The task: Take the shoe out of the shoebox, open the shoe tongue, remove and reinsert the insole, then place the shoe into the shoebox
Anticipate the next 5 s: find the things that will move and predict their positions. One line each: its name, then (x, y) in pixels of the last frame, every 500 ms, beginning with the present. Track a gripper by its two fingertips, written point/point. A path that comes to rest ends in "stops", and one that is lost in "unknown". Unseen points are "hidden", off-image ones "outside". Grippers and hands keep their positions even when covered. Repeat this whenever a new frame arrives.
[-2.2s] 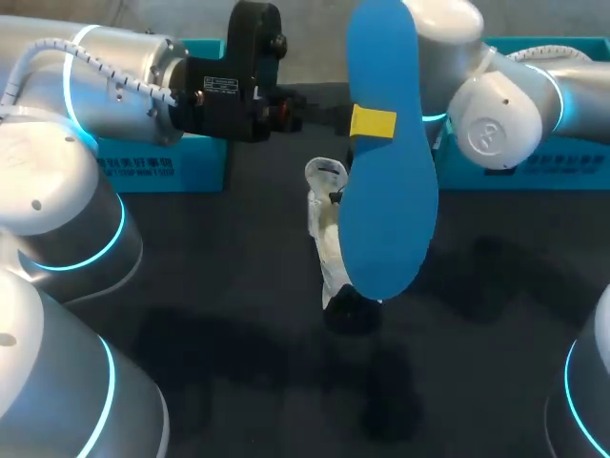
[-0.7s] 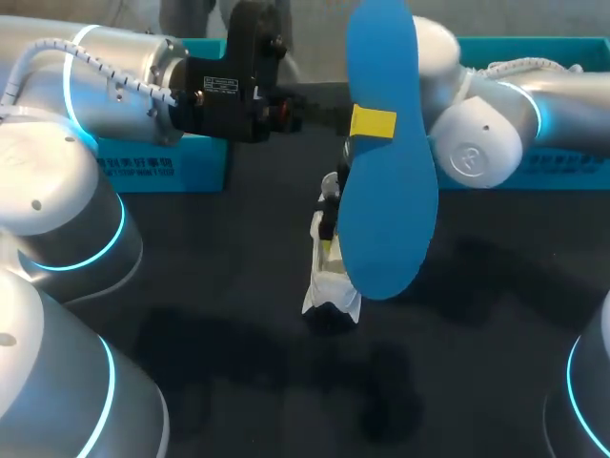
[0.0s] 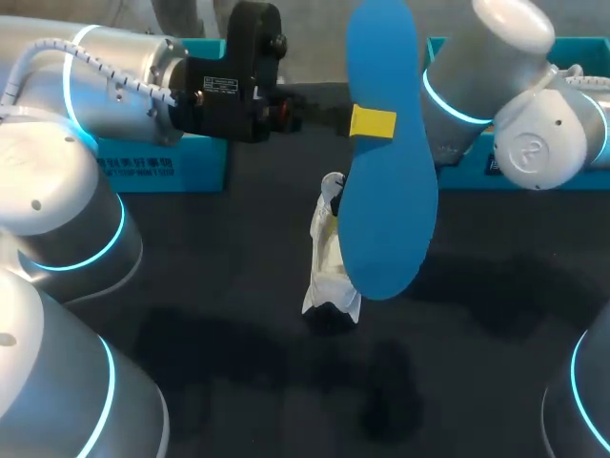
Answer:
blue and black insole: (388, 155) (388, 155) (388, 155) (388, 155) (388, 155) (388, 155) (387, 155) (385, 147) (365, 138) (345, 128) (348, 121)
robot's left gripper: (395, 123)/(395, 123) (395, 123)/(395, 123) (395, 123)/(395, 123) (395, 123)/(395, 124) (395, 123)/(395, 124) (395, 124)/(395, 124) (395, 124)/(395, 124) (395, 124)/(395, 124) (378, 132)/(378, 134) (347, 120)/(347, 123) (357, 111)/(357, 115)
robot's right gripper: (335, 225)/(381, 232) (336, 225)/(382, 232) (333, 218)/(378, 226) (348, 168)/(387, 190) (383, 122)/(408, 159) (416, 93)/(425, 136) (422, 91)/(428, 135) stops

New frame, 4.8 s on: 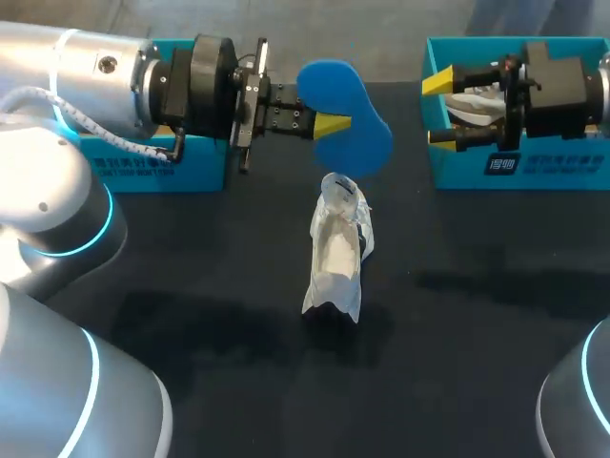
blue and black insole: (346, 121) (352, 122) (351, 130) (346, 141) (347, 148) (363, 147) (379, 143) (385, 137) (386, 136) (391, 137) (392, 145)
robot's left gripper: (352, 114)/(351, 118) (359, 115)/(358, 119) (356, 120)/(356, 124) (347, 143)/(346, 145) (351, 151)/(350, 153) (370, 147)/(370, 149) (386, 143)/(386, 146) (393, 142)/(392, 144) (396, 140)/(392, 150) (393, 117)/(374, 157) (376, 112)/(348, 153)
robot's right gripper: (422, 91)/(428, 135) (423, 91)/(428, 135) (423, 91)/(428, 135) (422, 91)/(428, 135) (423, 91)/(428, 135) (412, 93)/(415, 137) (398, 106)/(400, 127) (393, 111)/(394, 119) (393, 112)/(393, 114) (399, 111)/(399, 113) (400, 120)/(401, 122)

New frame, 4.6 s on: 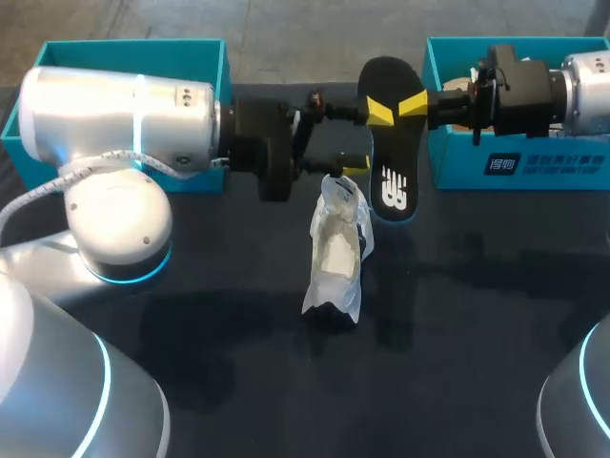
blue and black insole: (392, 137) (392, 147) (391, 156) (387, 159) (383, 160) (382, 160) (380, 160) (378, 159) (383, 156) (386, 153) (388, 151)
robot's left gripper: (391, 119)/(369, 160) (373, 106)/(343, 147) (373, 76)/(329, 116) (380, 63)/(322, 93) (381, 54)/(314, 67) (397, 62)/(327, 64) (401, 61)/(331, 63) (400, 60)/(331, 69) (381, 76)/(316, 94) (364, 85)/(309, 118) (346, 96)/(305, 135)
robot's right gripper: (399, 111)/(399, 114) (401, 122)/(401, 124) (397, 130)/(398, 132) (393, 133)/(393, 135) (389, 134)/(389, 136) (384, 132)/(385, 134) (384, 132)/(384, 134) (385, 132)/(385, 134) (392, 127)/(392, 129) (394, 127)/(394, 128) (395, 123)/(395, 125)

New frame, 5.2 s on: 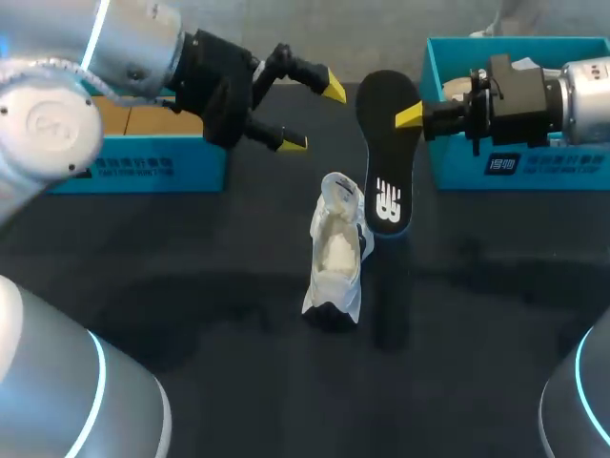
blue and black insole: (389, 150) (389, 149) (386, 153) (375, 162) (369, 170) (367, 167) (367, 166) (366, 167) (359, 173) (354, 179) (349, 191)
robot's left gripper: (342, 99)/(307, 140) (332, 102)/(317, 150) (327, 106)/(322, 152) (347, 119)/(345, 157) (359, 126)/(358, 144) (365, 134)/(364, 145) (366, 139)/(366, 142) (365, 140)/(365, 143) (356, 144)/(356, 147) (354, 145)/(354, 149) (355, 154)/(355, 157)
robot's right gripper: (396, 123)/(396, 125) (397, 122)/(397, 124) (395, 125)/(396, 127) (382, 133)/(383, 136) (374, 139)/(375, 141) (374, 137)/(375, 139) (374, 136)/(374, 138) (379, 124)/(386, 154) (410, 134)/(425, 176) (428, 145)/(445, 187) (429, 146)/(445, 187)

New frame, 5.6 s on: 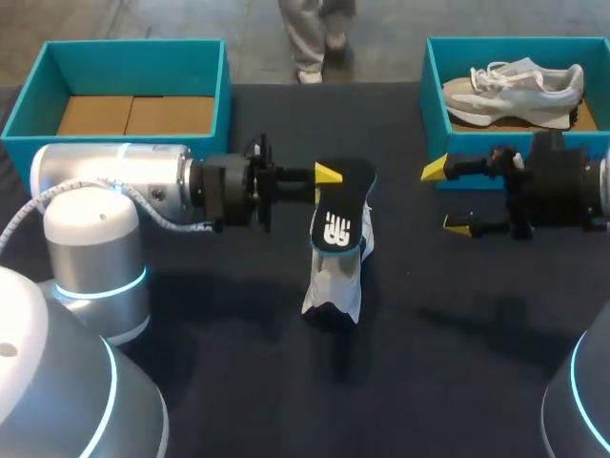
blue and black insole: (342, 205) (331, 228) (326, 238) (325, 240) (326, 240) (327, 244) (323, 260) (317, 260) stops
robot's left gripper: (341, 181)/(341, 184) (327, 214)/(327, 218) (322, 225)/(322, 228) (323, 223)/(323, 227) (322, 223)/(323, 227) (324, 228)/(324, 232) (321, 244)/(322, 248) (318, 251)/(318, 255) stops
robot's right gripper: (424, 177)/(444, 219) (415, 212)/(437, 252) (409, 234)/(430, 275) (407, 235)/(426, 276) (408, 235)/(427, 276) (407, 235)/(427, 276) (406, 246)/(425, 292) (386, 254)/(408, 298) (374, 256)/(398, 298) (381, 251)/(405, 290) (381, 250)/(405, 289)

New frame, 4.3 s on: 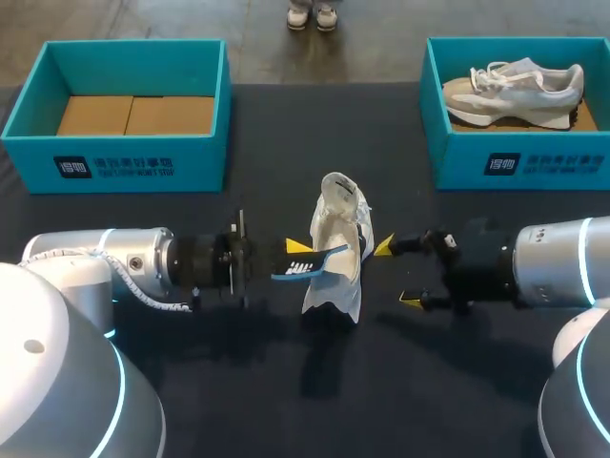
robot's left gripper: (313, 252)/(313, 256) (316, 250)/(316, 253) (316, 251)/(316, 255) (315, 249)/(315, 252) (314, 249)/(314, 252) (312, 250)/(312, 253) (314, 248)/(314, 251) (316, 245)/(316, 248) (321, 246)/(321, 249) (328, 252)/(327, 255) (329, 250)/(328, 253)

